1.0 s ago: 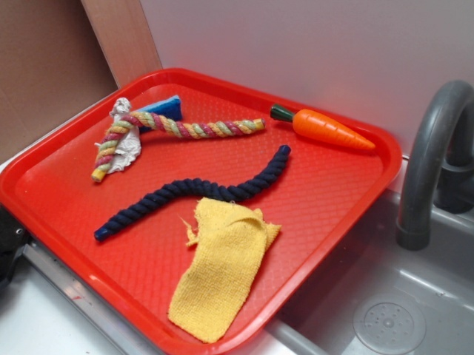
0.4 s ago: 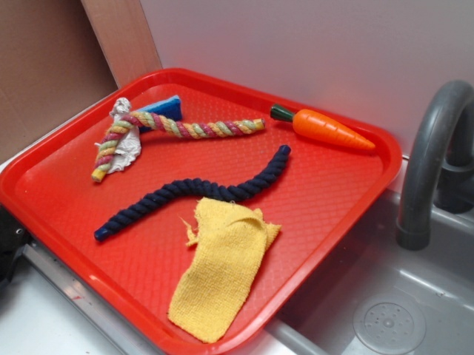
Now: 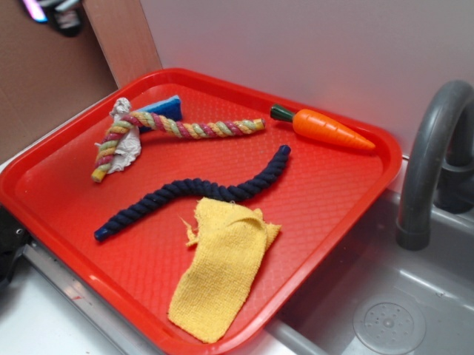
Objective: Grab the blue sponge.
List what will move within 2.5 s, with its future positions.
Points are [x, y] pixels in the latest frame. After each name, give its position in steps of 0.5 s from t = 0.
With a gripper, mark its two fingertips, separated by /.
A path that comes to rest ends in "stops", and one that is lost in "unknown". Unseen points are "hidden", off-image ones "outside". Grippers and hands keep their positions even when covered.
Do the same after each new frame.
blue sponge: [158, 115] [158, 115] [157, 115] [158, 115] [140, 117] [101, 56]
multicolored rope: [167, 129] [167, 129] [164, 135] [168, 135] [159, 138] [159, 138]
crumpled white paper: [121, 140] [121, 140] [117, 143] [116, 144] [104, 150] [104, 151]
robot's right gripper: [46, 28]/[70, 39] [129, 54]/[137, 71] [153, 105]/[158, 126] [168, 119]/[173, 139] [150, 115]/[155, 130] [108, 54]/[117, 66]

